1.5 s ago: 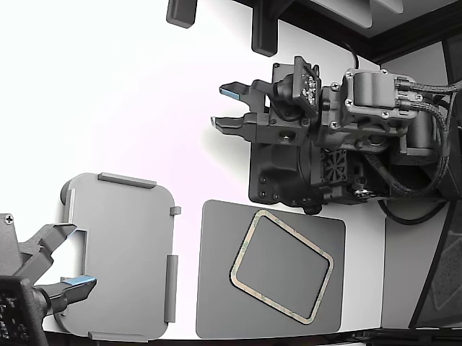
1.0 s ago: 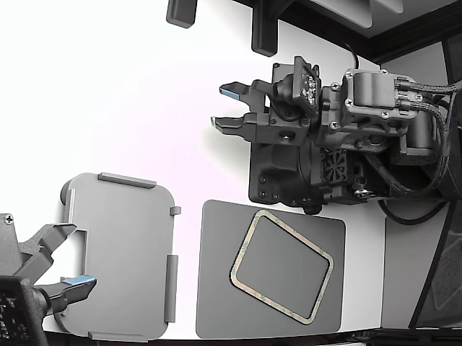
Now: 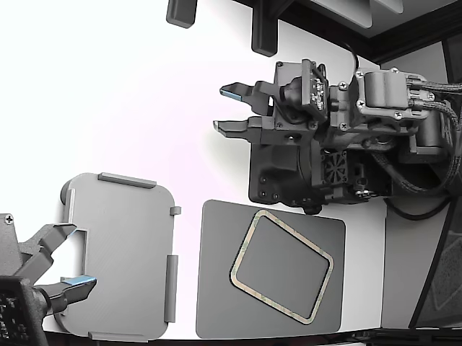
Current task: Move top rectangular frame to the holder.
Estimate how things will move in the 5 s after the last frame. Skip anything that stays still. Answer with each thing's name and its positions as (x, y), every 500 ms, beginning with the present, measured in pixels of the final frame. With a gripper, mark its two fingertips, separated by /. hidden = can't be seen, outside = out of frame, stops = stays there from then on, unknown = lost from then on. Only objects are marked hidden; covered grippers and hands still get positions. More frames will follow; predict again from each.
right gripper: (220, 92)/(214, 123) (226, 156)/(231, 179) (232, 220)/(248, 235) (236, 261)/(258, 270) (234, 267)/(257, 275) (237, 267)/(259, 275) (238, 256)/(259, 266) (234, 254)/(255, 264) (235, 251)/(250, 259) (240, 252)/(245, 255) (236, 249)/(242, 253)

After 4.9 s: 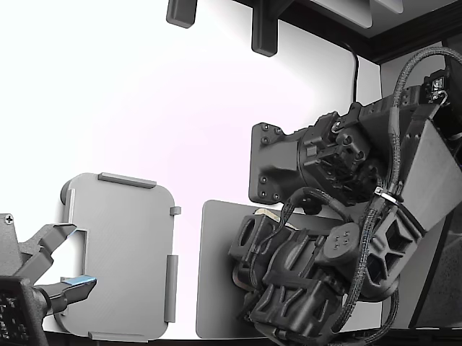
thin tan rectangular frame: (283, 266) (256, 276) (230, 287) (203, 297) (172, 284) (141, 271) (128, 262) (126, 258) stops
right gripper: (240, 250)/(245, 254) (223, 245)/(227, 249) (206, 239)/(209, 244) (189, 234)/(191, 239) (165, 214)/(166, 220) (141, 195)/(141, 201) (131, 184)/(131, 190) (130, 181)/(130, 187) stops

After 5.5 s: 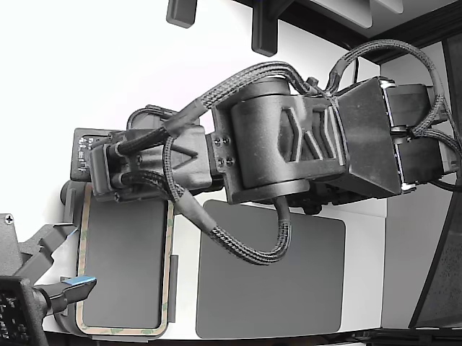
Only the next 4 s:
right gripper: (127, 182)/(127, 188) (126, 182)/(126, 189) (125, 181)/(125, 190) (125, 173)/(123, 197) (128, 158)/(125, 184) (147, 104)/(139, 135) (188, 90)/(181, 122) (215, 84)/(208, 116) (219, 90)/(212, 120)

